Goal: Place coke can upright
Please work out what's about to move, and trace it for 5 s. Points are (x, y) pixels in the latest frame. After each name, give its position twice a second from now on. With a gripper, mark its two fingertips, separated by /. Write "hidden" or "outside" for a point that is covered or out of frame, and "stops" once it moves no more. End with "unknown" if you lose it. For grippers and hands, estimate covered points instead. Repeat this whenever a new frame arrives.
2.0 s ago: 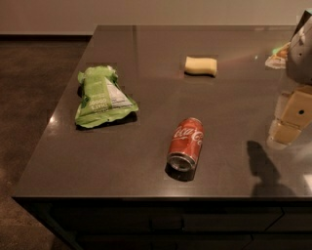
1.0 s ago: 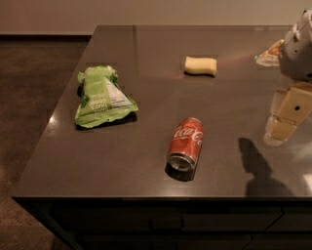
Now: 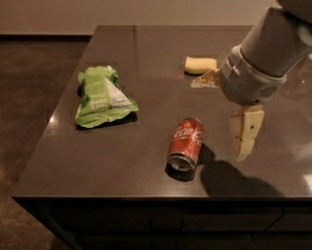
red Coca-Cola can: (186, 144) (186, 144) (186, 144) (186, 144) (186, 144) (182, 143) (180, 134) (187, 115) (191, 94) (194, 94) (201, 92)
robot gripper: (191, 85)/(240, 159) (172, 99)/(230, 164) (160, 111)/(226, 165) (156, 116)/(227, 162) (155, 119)/(228, 159) (163, 129)/(206, 151) (169, 123)/(197, 140) (175, 103)/(204, 121) (178, 82)/(208, 102) (181, 81)/(211, 101) (187, 79)/(216, 97)

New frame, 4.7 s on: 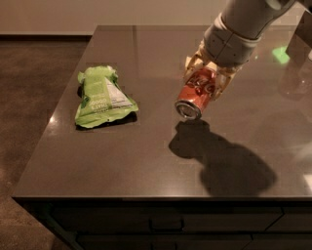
red Coca-Cola can: (197, 93) (202, 91) (207, 89) (210, 88) (208, 86) (206, 85) (206, 84) (206, 83) (207, 83) (205, 90) (202, 95)
robot gripper: (185, 81)/(214, 100) (189, 78)/(217, 96) (193, 76)/(220, 92) (195, 75)/(221, 88) (193, 74)/(215, 84) (191, 74)/(210, 80) (190, 74)/(207, 75) (190, 74)/(205, 72) (191, 74)/(204, 69) (190, 83)/(201, 75) (187, 90)/(199, 81)

